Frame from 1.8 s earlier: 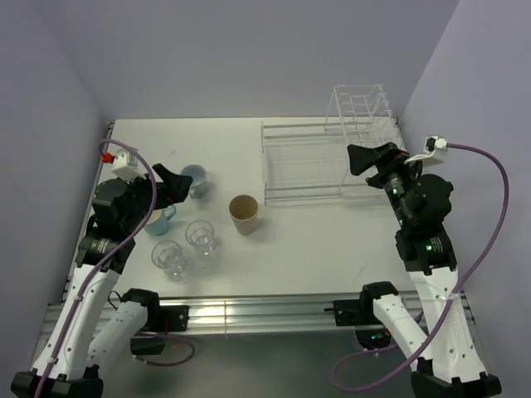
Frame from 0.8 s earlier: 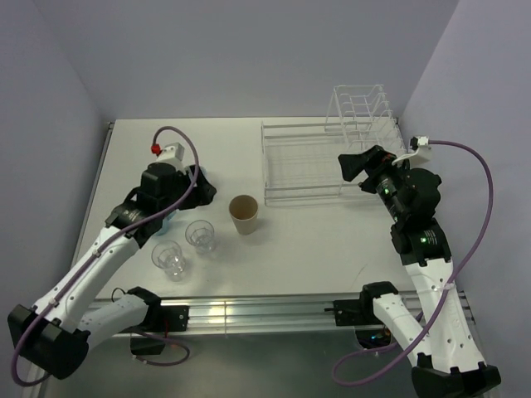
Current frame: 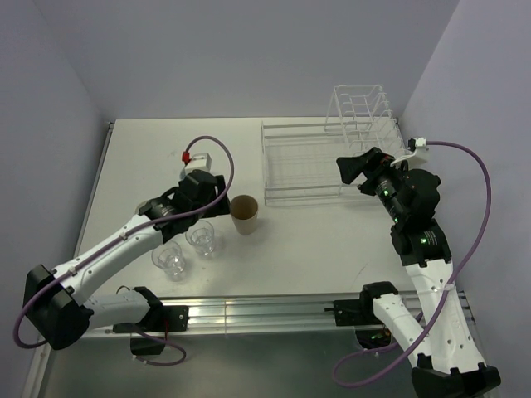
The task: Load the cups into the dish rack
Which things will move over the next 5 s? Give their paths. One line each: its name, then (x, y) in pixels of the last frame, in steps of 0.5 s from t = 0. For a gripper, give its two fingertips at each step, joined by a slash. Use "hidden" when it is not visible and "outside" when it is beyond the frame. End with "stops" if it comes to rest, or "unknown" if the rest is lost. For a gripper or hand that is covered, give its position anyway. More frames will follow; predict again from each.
beige cup: (244, 214) (244, 214) (244, 214) (244, 217) (246, 200) (250, 177) (256, 177) stops
robot's left gripper: (206, 204)/(228, 201) (208, 205)/(230, 203) (213, 207)/(234, 205) (223, 213)/(237, 212) (230, 211)/(232, 211) (239, 174)/(240, 174) (250, 172)/(251, 172) stops
robot's right gripper: (339, 158)/(363, 166) (339, 158)/(362, 166) (339, 158)/(362, 166) (339, 158)/(362, 166) (337, 160)/(360, 167) (316, 162)/(336, 162) (287, 171)/(299, 166) (269, 182)/(275, 174) (263, 186)/(268, 178) stops

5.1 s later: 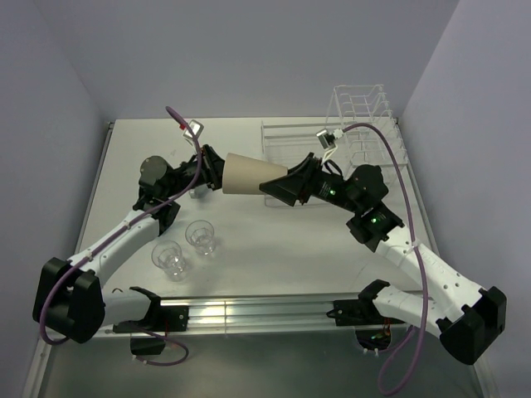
beige cup: (253, 175) (259, 174) (269, 151) (280, 127) (287, 111) (287, 135) (284, 139) (281, 141) (279, 140) stops
robot's left gripper: (252, 172)/(253, 172) (246, 169)/(248, 170) (227, 153)/(230, 152) (192, 146)/(199, 141) (184, 157)/(195, 152) (184, 162)/(195, 157) (184, 164)/(196, 159) (184, 164)/(195, 159) (184, 164)/(195, 159) (183, 164)/(195, 159) (167, 169)/(179, 162)
robot's right gripper: (261, 184)/(266, 178) (265, 184)/(271, 178) (270, 185)/(281, 180) (287, 153)/(307, 153) (280, 114)/(304, 116) (281, 137)/(302, 137) (278, 142)/(299, 141) (275, 144)/(296, 143) (272, 144)/(294, 142) (270, 144)/(295, 142) (270, 141)/(297, 138)

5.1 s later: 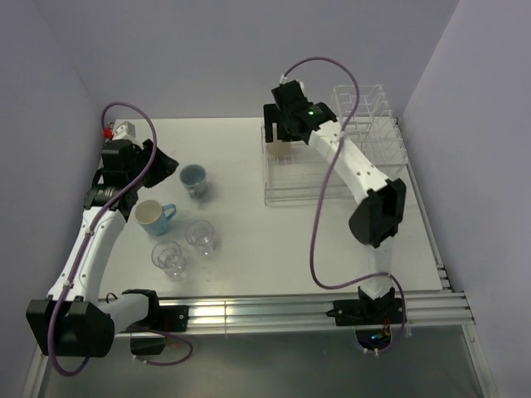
grey-blue footed mug: (194, 180) (194, 180) (194, 180) (194, 177) (216, 135) (227, 146) (234, 153) (239, 155) (243, 157) stops
robot's left gripper: (165, 170)/(176, 163) (173, 176)/(185, 170) (177, 184)/(186, 179) (183, 180)/(183, 179) (205, 132)/(205, 132) (223, 145)/(222, 144) (233, 149)/(232, 149) (237, 151)/(236, 151) (239, 152)/(239, 152) stops
robot's right gripper: (272, 138)/(300, 135) (288, 130)/(319, 130) (291, 142)/(322, 141) (293, 144)/(323, 144) (287, 147)/(314, 145) (269, 153)/(283, 147) (264, 151)/(268, 142) (261, 156)/(263, 147) (261, 159)/(263, 152) stops

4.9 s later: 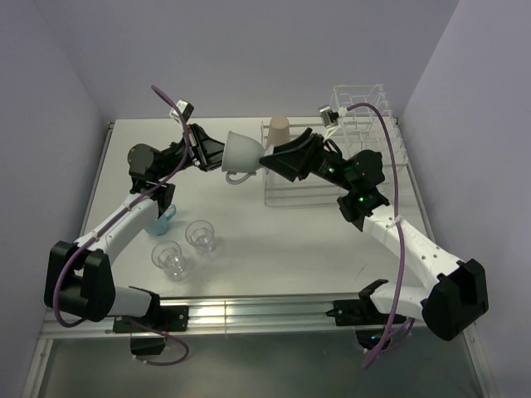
grey-blue footed mug: (245, 156) (246, 160) (250, 164) (263, 180) (284, 154) (299, 148) (304, 142) stops
robot's left gripper: (242, 151)/(242, 151) (243, 151)/(242, 150) (243, 150)/(241, 147) (230, 136)/(228, 133) (218, 140)/(218, 135) (214, 146)/(217, 142) (212, 149)/(215, 146) (213, 152)/(216, 150) stops
robot's right gripper: (260, 159)/(261, 152) (261, 162)/(263, 156) (263, 164)/(268, 159) (267, 164)/(276, 162) (291, 125)/(309, 129) (298, 128)/(320, 131) (300, 121)/(321, 123) (297, 120)/(316, 122) (300, 120)/(319, 122) stops

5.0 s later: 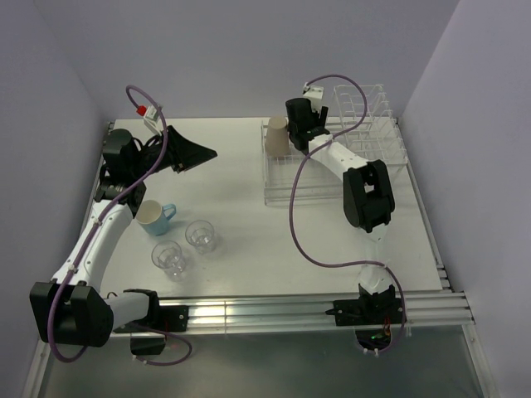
robot's left gripper: (213, 154)/(216, 152) (213, 154)/(216, 152) (213, 156)/(216, 153) (213, 156)/(216, 154) (213, 156)/(217, 154) (213, 160)/(217, 157) (187, 175)/(195, 171) (177, 213)/(185, 209) (182, 229)/(189, 226) (181, 233)/(189, 231) (189, 239)/(192, 238)
robot's right gripper: (301, 122)/(320, 126) (300, 124)/(319, 127) (298, 125)/(317, 128) (298, 127)/(317, 130) (296, 121)/(320, 125) (302, 111)/(328, 117) (299, 113)/(328, 122) (291, 140)/(321, 145) (289, 150)/(319, 154) stops

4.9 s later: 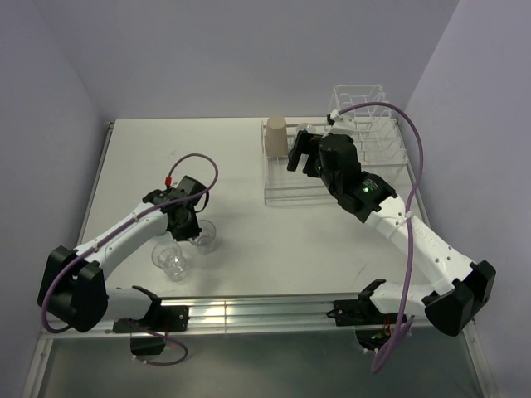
clear glass tumbler: (203, 236) (218, 222) (245, 170) (257, 151) (263, 153) (272, 159) (277, 159) (277, 159) (278, 158) (288, 140) (301, 141)
robot's left gripper: (188, 238)/(192, 237) (205, 223)/(205, 223) (235, 170)/(235, 170) (248, 151)/(248, 151) (253, 154)/(253, 154) (265, 162)/(265, 162) (269, 161)/(269, 161) (270, 162)/(270, 161) (272, 162)/(272, 158) (228, 141)/(231, 134) (208, 152)/(217, 146)
robot's right gripper: (290, 153)/(320, 157) (290, 153)/(320, 157) (295, 143)/(320, 145) (288, 151)/(297, 152) (289, 153)/(287, 153) (291, 153)/(286, 152) (284, 161)/(285, 158) (284, 160)/(285, 159) (283, 160)/(286, 159) (293, 148)/(304, 150) (296, 135)/(319, 139)

